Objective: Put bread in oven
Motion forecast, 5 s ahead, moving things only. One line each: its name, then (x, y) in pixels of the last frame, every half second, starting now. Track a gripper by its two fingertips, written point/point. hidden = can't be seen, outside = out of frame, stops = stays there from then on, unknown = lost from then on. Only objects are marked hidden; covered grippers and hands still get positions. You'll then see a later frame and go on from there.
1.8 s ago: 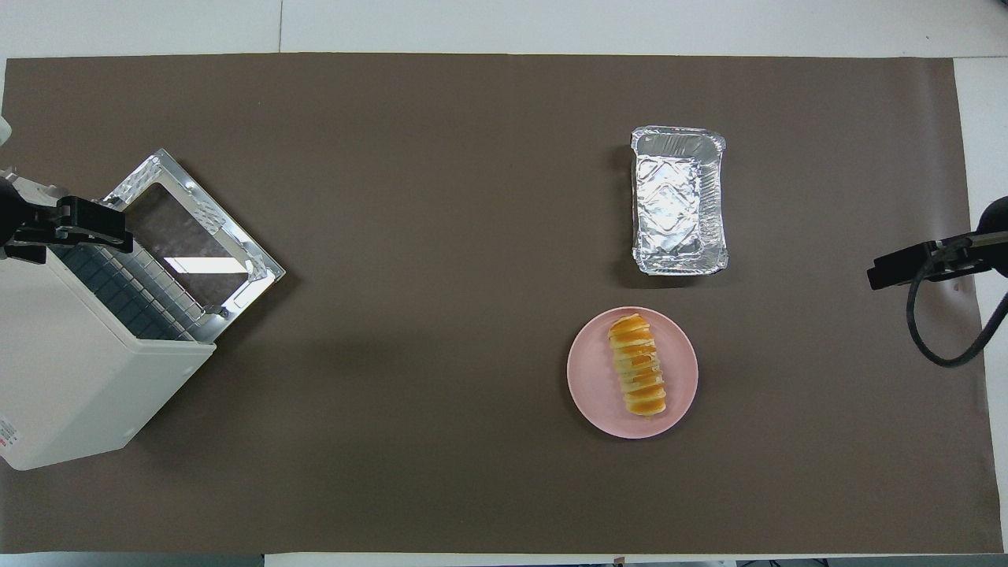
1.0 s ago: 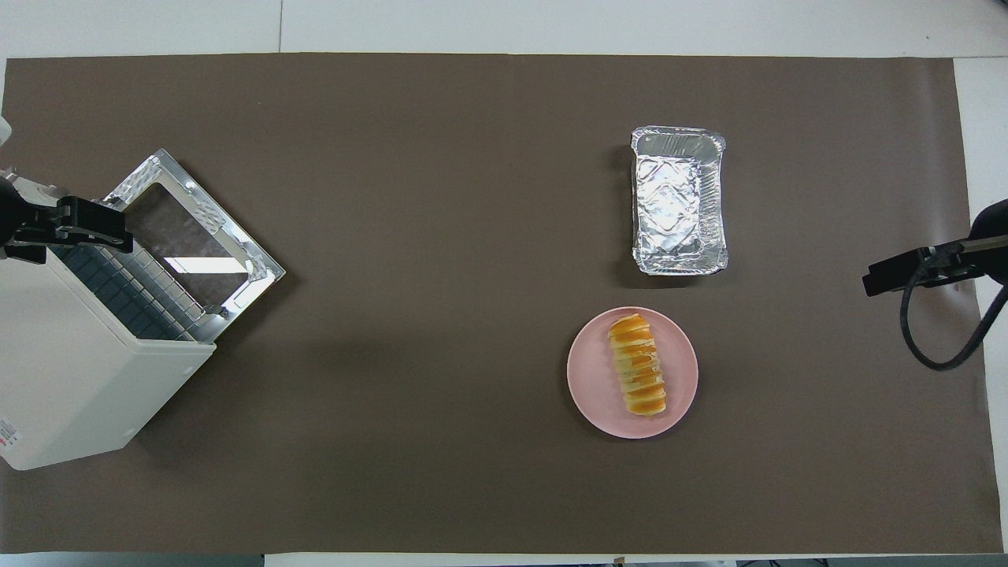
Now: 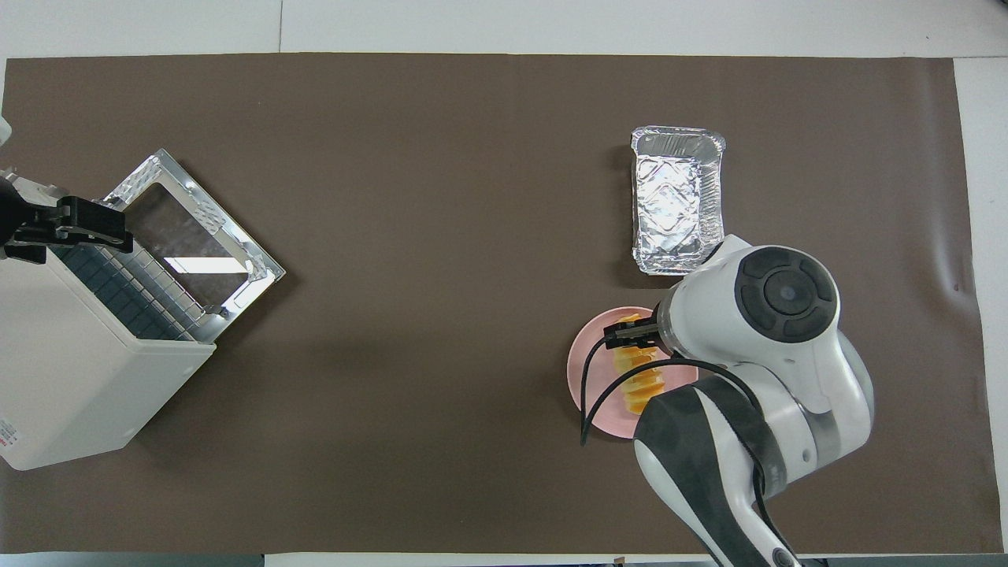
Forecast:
golden bread roll: (636, 364) (636, 364) (636, 364) (638, 359) (666, 302) (691, 249) (685, 219) (679, 197) (675, 194) stops
robot's right gripper: (695, 329)/(630, 337) (662, 340)/(606, 349) (652, 340)/(606, 348) (635, 340)/(622, 343) (657, 289)/(649, 289) (692, 209)/(684, 209) (694, 183)/(688, 184) (690, 175)/(683, 175) (689, 169)/(680, 169) (713, 166)/(663, 169) (741, 169)/(685, 172)

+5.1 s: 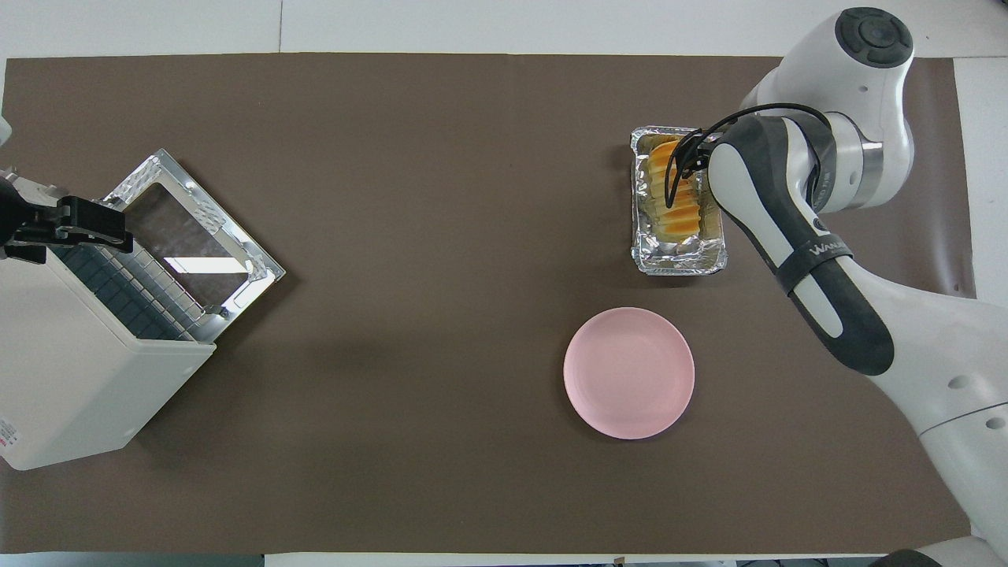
golden bread roll: (674, 191) (678, 191) (682, 191) (671, 194) (671, 195) (555, 212) (464, 238) (426, 259) (430, 268) stops
aluminium foil tray: (679, 200) (679, 200) (677, 202) (672, 206) (671, 206) (548, 220) (452, 247) (413, 270) (419, 280) stops
robot's left gripper: (122, 242)/(40, 253) (122, 242)/(40, 253) (122, 242)/(40, 253) (122, 242)/(40, 253) (122, 242)/(40, 253) (122, 242)/(40, 253) (122, 242)/(40, 253) (122, 242)/(40, 253) (123, 242)/(40, 253) (124, 242)/(41, 253) (220, 221)/(139, 227)
robot's right gripper: (750, 166)/(694, 170) (736, 177)/(686, 184) (713, 181)/(700, 183) (706, 184)/(705, 184) (709, 183)/(708, 183) (611, 190)/(610, 190) (472, 246)/(471, 246) (466, 256)/(466, 256) (467, 264)/(466, 264) (498, 251)/(454, 248) (657, 191)/(589, 185)

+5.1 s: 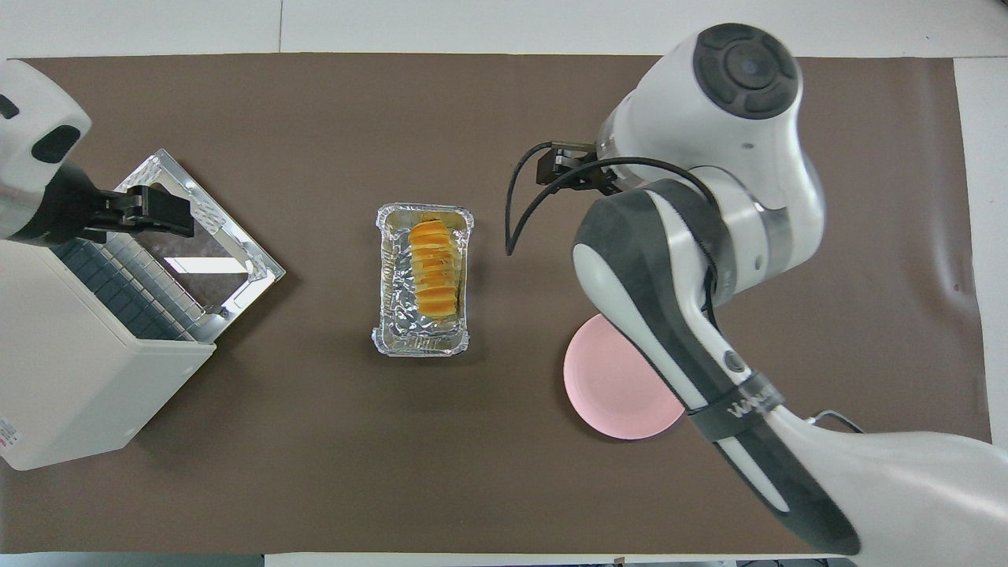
golden bread roll: (433, 269) (433, 269) (433, 269) (433, 269) (434, 270) (429, 267) (365, 240) (218, 211) (160, 230) (119, 260) (110, 272)
aluminium foil tray: (424, 279) (424, 279) (424, 279) (424, 279) (424, 279) (420, 276) (354, 251) (204, 227) (152, 243) (119, 263) (106, 267)
robot's left gripper: (243, 223)/(162, 227) (413, 244)/(347, 245) (478, 282)/(420, 284) (493, 289)/(437, 293) (486, 296)/(452, 299) (467, 300)/(466, 300) (415, 250)/(414, 250) (251, 206)/(250, 207) (185, 227)/(184, 228) (161, 254)/(160, 255) (149, 265)/(148, 266)
robot's right gripper: (685, 188)/(615, 185) (867, 188)/(794, 201) (934, 245)/(857, 258) (955, 237)/(872, 252) (965, 269)/(880, 282) stops

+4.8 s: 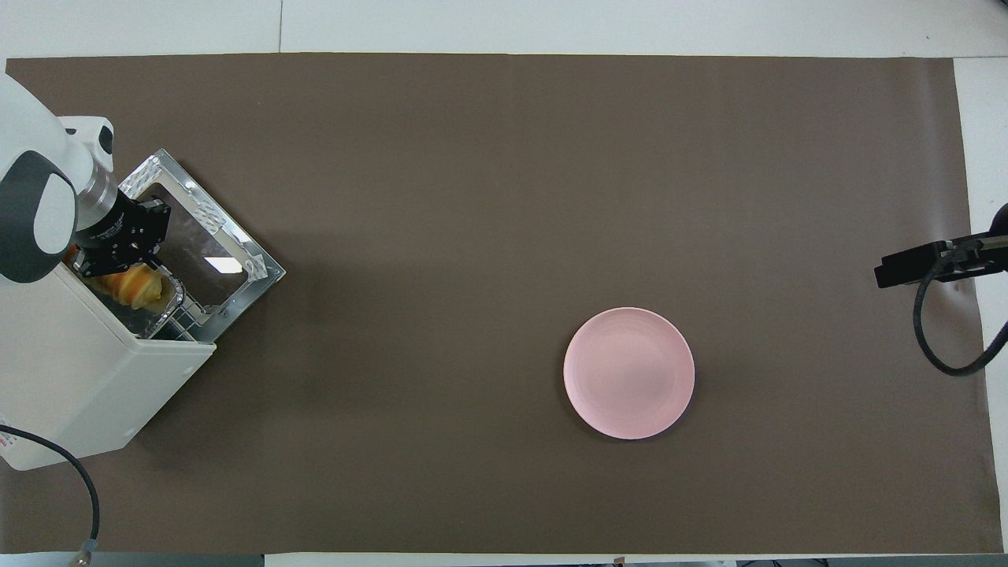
robot's left gripper: (153, 261)/(152, 262) (140, 266)/(139, 267) (143, 265)/(137, 269) (168, 233)/(117, 270) (177, 194)/(112, 230) (136, 230)/(54, 257) (90, 287)/outside (87, 280)/(0, 303) (137, 262)/(52, 278) (119, 255)/(32, 273) (106, 238)/(20, 254)

